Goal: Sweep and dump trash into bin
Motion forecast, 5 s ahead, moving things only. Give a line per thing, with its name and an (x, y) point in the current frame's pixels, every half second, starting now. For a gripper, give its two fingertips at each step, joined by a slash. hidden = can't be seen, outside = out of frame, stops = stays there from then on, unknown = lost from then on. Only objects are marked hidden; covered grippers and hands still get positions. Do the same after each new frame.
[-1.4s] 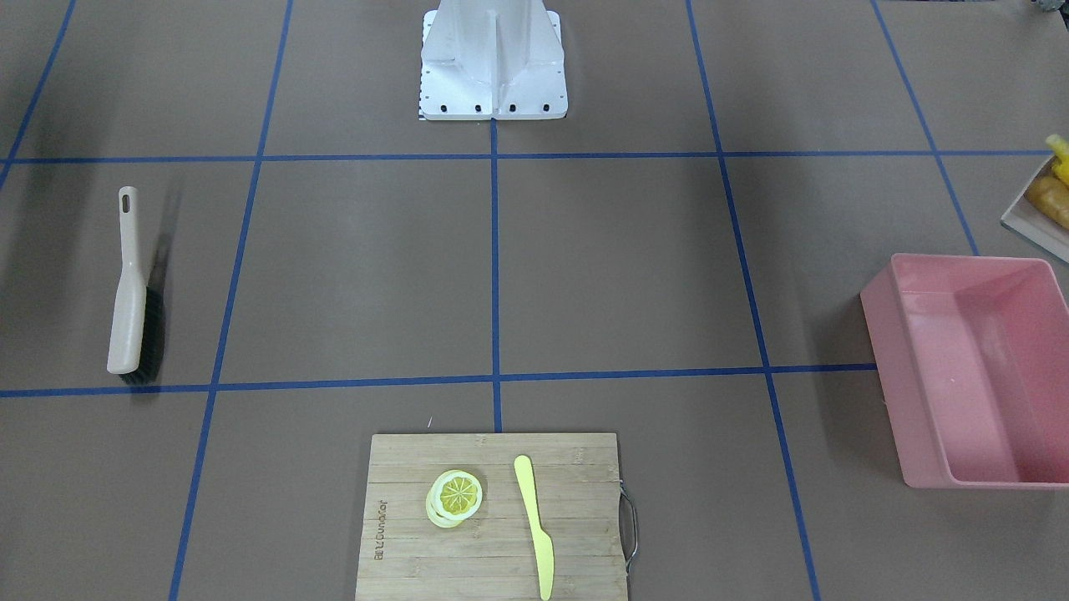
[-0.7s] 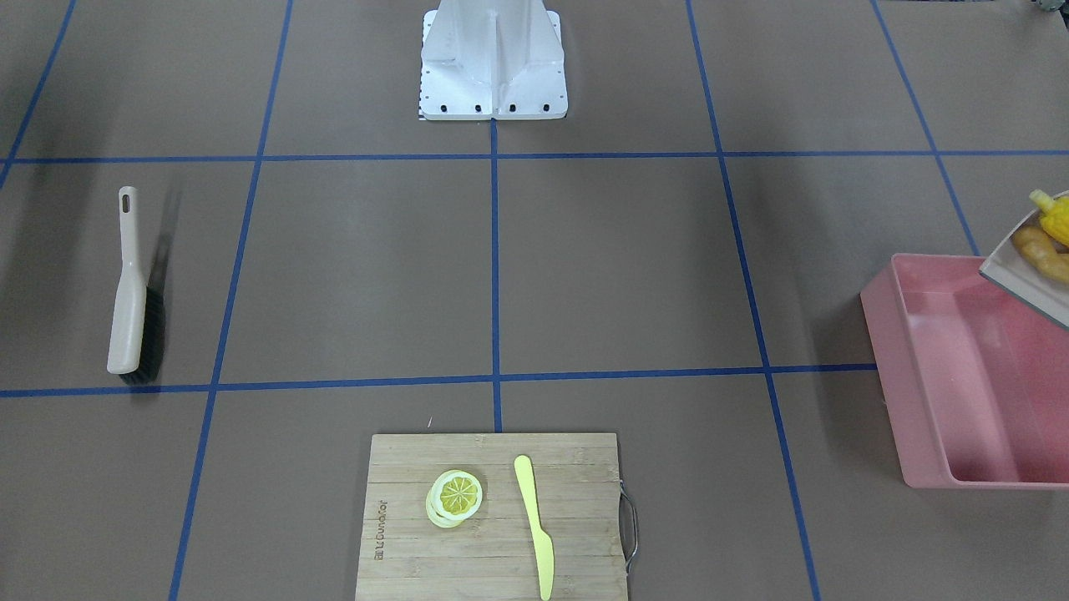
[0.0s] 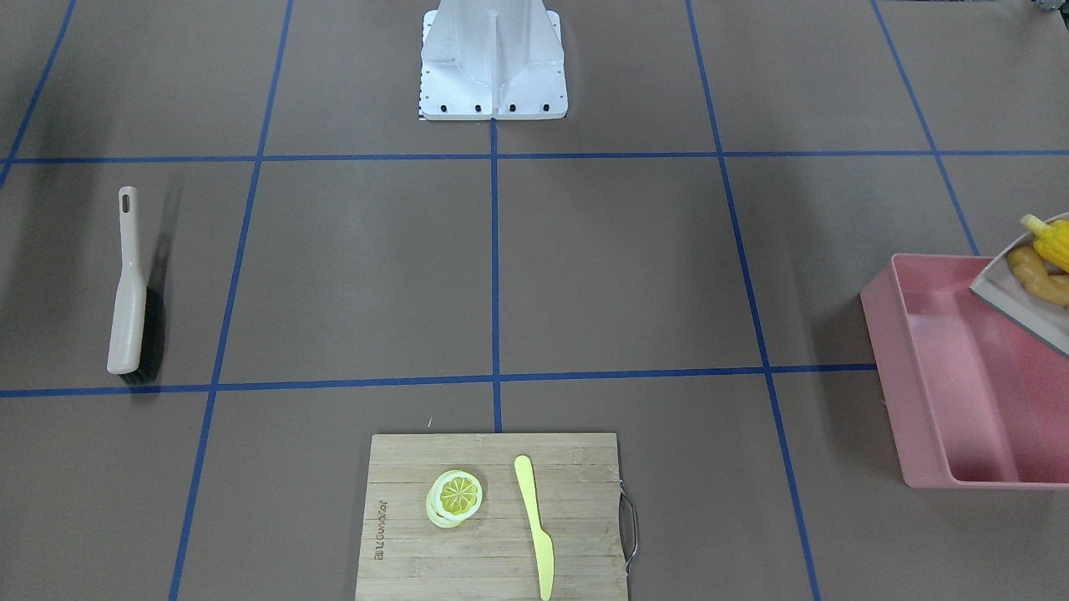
beige dustpan: (1049, 280) (1051, 274) (1054, 267) (1057, 266) (1060, 283) (1064, 299) (987, 311) (832, 319) (757, 306) (696, 289) (659, 281)
yellow corn cob: (1061, 245) (1024, 269) (988, 293) (960, 311) stops
tan ginger root: (1041, 279) (1017, 323) (993, 368) (975, 401) stops
robot's left gripper: outside outside outside outside outside outside outside (973, 279)/(954, 257) (794, 276)/(789, 256) (756, 275)/(754, 256) (755, 288)/(753, 269)

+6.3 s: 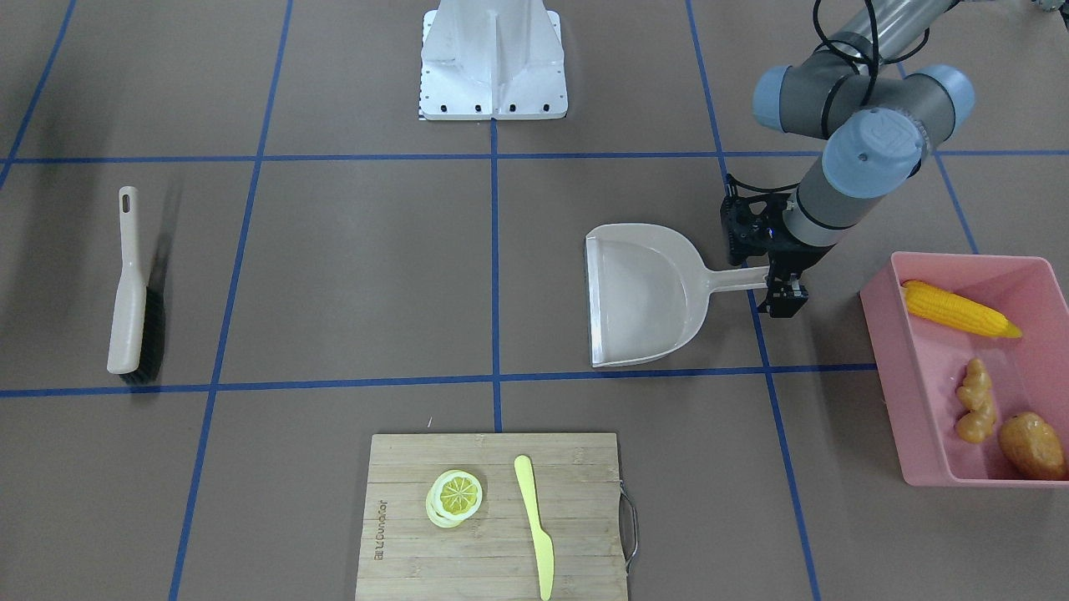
robot's left gripper: (761, 308)/(755, 259) (796, 310)/(774, 256) (868, 303)/(816, 255) (958, 279)/(882, 246) outside/(1041, 243) outside outside outside outside outside outside

